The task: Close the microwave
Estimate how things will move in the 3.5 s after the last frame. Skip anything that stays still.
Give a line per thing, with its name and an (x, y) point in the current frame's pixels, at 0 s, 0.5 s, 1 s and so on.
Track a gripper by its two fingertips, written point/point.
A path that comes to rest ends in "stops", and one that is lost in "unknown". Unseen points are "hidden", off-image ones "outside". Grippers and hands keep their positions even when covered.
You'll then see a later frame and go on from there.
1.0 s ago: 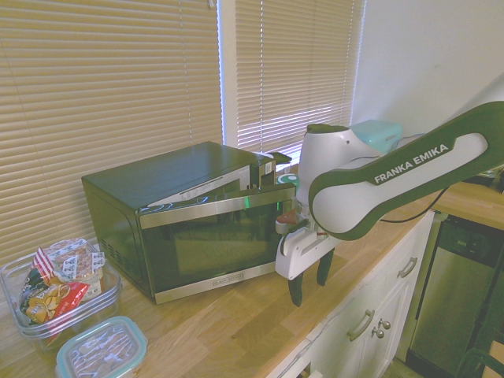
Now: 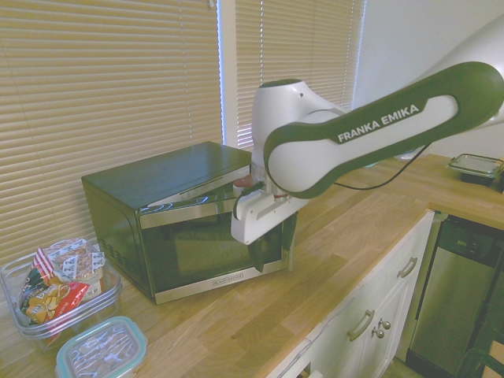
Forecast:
black microwave door: (220, 242) (219, 241) (216, 236) (208, 232) (205, 230) stops
gripper: (287, 251)/(263, 270) (272, 224)/(247, 239) (262, 211)/(237, 223) (254, 203)/(229, 212) (248, 199)/(224, 208) (244, 201)/(221, 209) (245, 193)/(222, 202) (267, 209)/(246, 220)

